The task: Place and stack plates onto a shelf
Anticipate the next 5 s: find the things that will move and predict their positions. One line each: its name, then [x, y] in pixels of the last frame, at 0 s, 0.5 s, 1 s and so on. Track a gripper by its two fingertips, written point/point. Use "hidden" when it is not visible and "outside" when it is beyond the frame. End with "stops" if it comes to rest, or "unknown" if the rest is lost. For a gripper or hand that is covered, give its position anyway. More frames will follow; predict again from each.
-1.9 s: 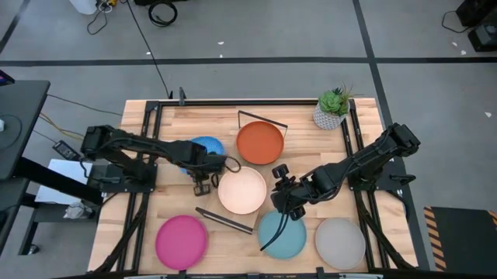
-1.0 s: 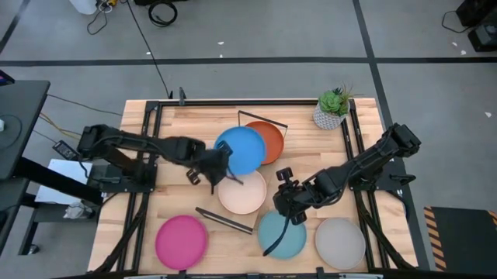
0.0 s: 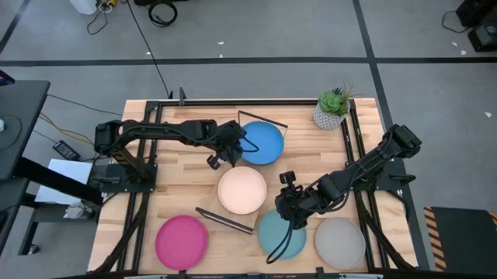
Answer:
teal plate: [282, 234] [282, 234] [282, 234] [282, 234] [282, 234] [282, 234] [282, 234] [287, 232] [287, 209] [260, 191] [244, 190]
robot's left gripper: [239, 150]/[236, 154] [235, 157]/[231, 163] [223, 174]/[219, 181] [216, 174]/[214, 182] [207, 165]/[205, 172] [207, 157]/[206, 165] [207, 155]/[206, 162] [207, 155]/[206, 163] [207, 155]/[206, 162] [211, 151]/[211, 158] [212, 152]/[211, 159]
robot's right gripper: [278, 202]/[277, 198] [279, 205]/[278, 201] [280, 208]/[279, 203] [282, 209]/[282, 204] [285, 215]/[285, 211] [291, 215]/[292, 210] [292, 216]/[293, 207] [294, 210]/[294, 210] [295, 188]/[296, 188] [269, 169]/[269, 169] [249, 168]/[249, 167]

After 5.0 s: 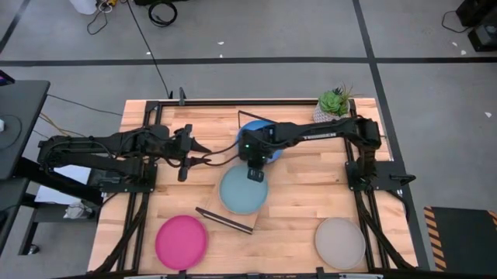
grey plate: [340, 243] [340, 243] [340, 243] [340, 243] [338, 244] [316, 235] [284, 212] [260, 197] [245, 190] stops
robot's left gripper: [212, 152]/[211, 159] [210, 153]/[210, 160] [206, 157]/[206, 164] [206, 156]/[206, 163] [206, 156]/[206, 163] [206, 156]/[206, 163] [207, 155]/[207, 162] [205, 155]/[204, 162] [202, 154]/[201, 161] [201, 157]/[200, 164] [199, 160]/[198, 166]
robot's right gripper: [249, 168]/[249, 167] [249, 171]/[249, 167] [292, 213]/[290, 209] [325, 226]/[323, 218] [325, 225]/[323, 220] [315, 211]/[315, 211] [281, 182]/[281, 182] [254, 163]/[254, 163] [247, 166]/[247, 163] [260, 178]/[259, 174] [265, 191]/[264, 186]

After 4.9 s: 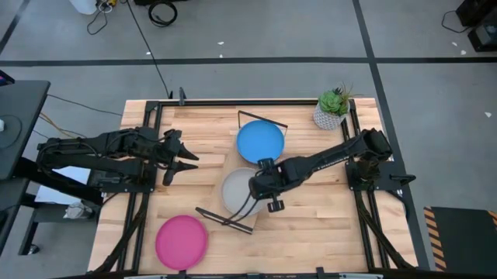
magenta plate: [181, 243] [181, 243] [181, 243] [181, 243] [181, 243] [181, 243] [181, 243] [181, 243] [180, 244] [175, 251] [182, 251]
robot's left gripper: [199, 160]/[198, 166] [199, 160]/[198, 166] [197, 161]/[196, 168] [197, 162]/[196, 168] [191, 172]/[189, 178] [181, 189]/[181, 195] [174, 213]/[174, 220] [174, 217]/[176, 223] [174, 217]/[175, 223] [171, 225]/[171, 225] [171, 235]/[171, 235]
robot's right gripper: [263, 189]/[262, 184] [263, 199]/[262, 195] [272, 194]/[271, 189] [271, 195]/[270, 190] [273, 194]/[272, 189] [282, 196]/[282, 191] [284, 190]/[284, 187] [276, 188]/[276, 185] stops

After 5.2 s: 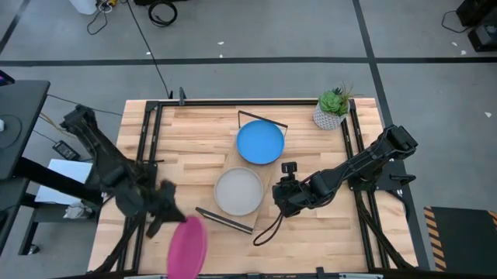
magenta plate: [187, 250] [206, 211] [225, 173] [236, 161] [238, 164] [242, 160] [247, 155] [252, 150] [256, 147] [259, 144] [260, 143]
robot's left gripper: [185, 223]/[185, 223] [208, 159]/[208, 159] [211, 141]/[212, 142] [217, 150]/[218, 150] [219, 151]/[220, 151] [219, 151]/[221, 152] [215, 141]/[219, 146] [211, 136]/[213, 144] [210, 137]/[213, 145] [209, 141]/[212, 148] [212, 151]/[214, 160]
robot's right gripper: [277, 186]/[277, 183] [275, 168]/[274, 165] [265, 175]/[261, 173] [256, 174]/[249, 176] [252, 169]/[248, 170] [252, 169]/[249, 170] [257, 169]/[254, 169] [268, 151]/[267, 148] [269, 147]/[268, 143] [268, 165]/[267, 156] [276, 165]/[278, 155]

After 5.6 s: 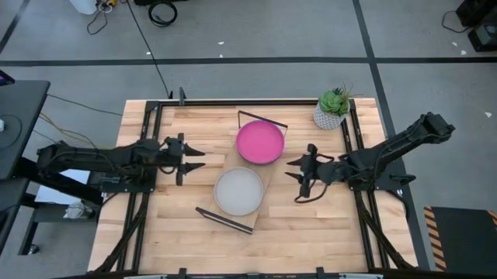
robot's right gripper: [284, 172]/[286, 164] [297, 167]/[298, 160] [303, 164]/[304, 157] stops

